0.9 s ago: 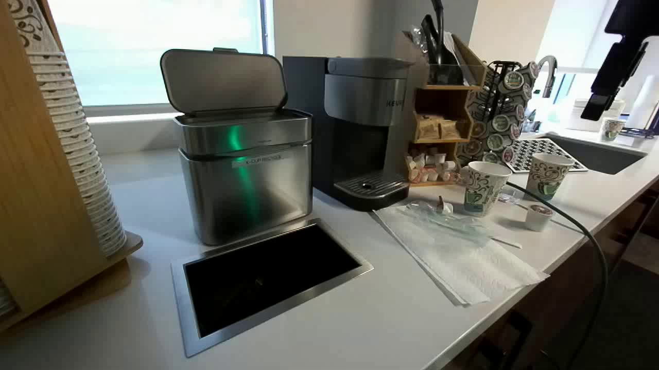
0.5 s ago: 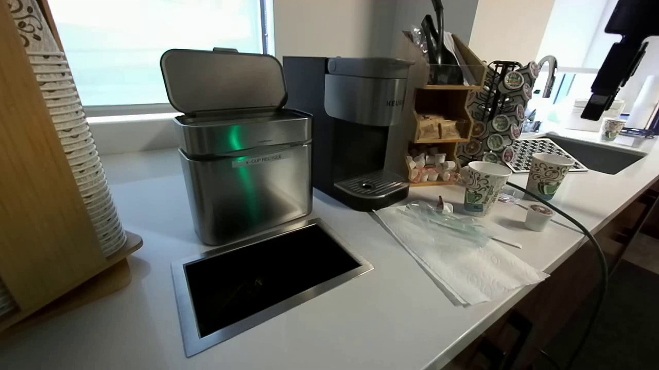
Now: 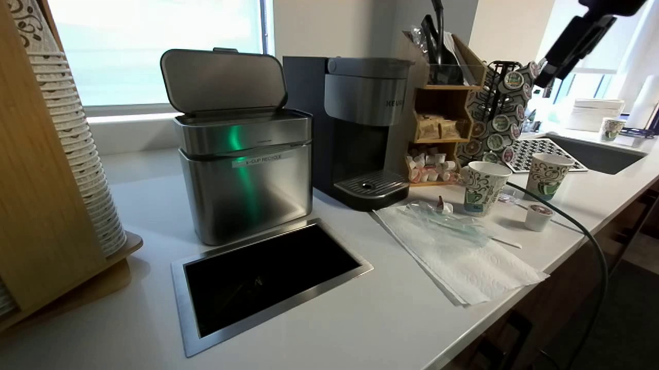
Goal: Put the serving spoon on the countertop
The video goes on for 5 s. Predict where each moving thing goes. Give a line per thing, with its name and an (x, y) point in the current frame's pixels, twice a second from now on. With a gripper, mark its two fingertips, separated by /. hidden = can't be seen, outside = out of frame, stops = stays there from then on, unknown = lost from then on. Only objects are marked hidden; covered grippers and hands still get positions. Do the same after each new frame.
black serving spoon: (442, 42) (442, 42) (442, 42) (442, 42) (442, 42) (439, 40) (494, 17) (560, 7) (615, 28) (607, 59) (603, 96)
gripper: (557, 78)/(540, 86) (497, 33)/(470, 37) (485, 32)/(457, 34) (476, 32)/(447, 30) (455, 39)/(438, 37) (440, 38)/(435, 37) outside outside (610, 26)/(602, 28) (607, 50)/(599, 52) (624, 115)/(616, 117)

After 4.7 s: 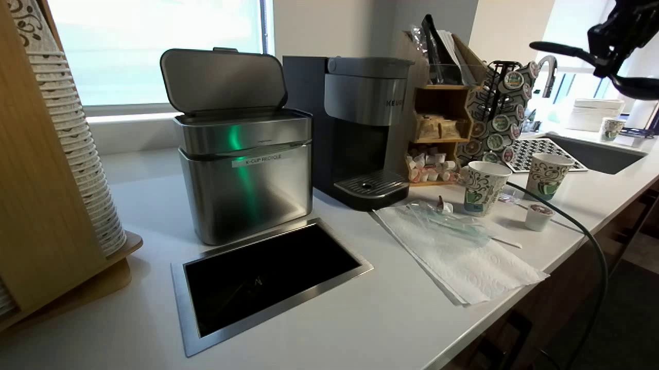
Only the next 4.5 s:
black serving spoon: (604, 70) (602, 109) (599, 149) (584, 161) (556, 178) (545, 181) (544, 186) (546, 191) (549, 196) (552, 200)
gripper: (610, 74)/(602, 76) (625, 132)/(618, 135) (611, 157)/(606, 160) (591, 162)/(586, 165) (552, 178)/(546, 181) (537, 181)/(533, 183) (536, 185)/(532, 188) (544, 187)/(540, 190) (552, 187)/(544, 196) (557, 163)/(535, 178)

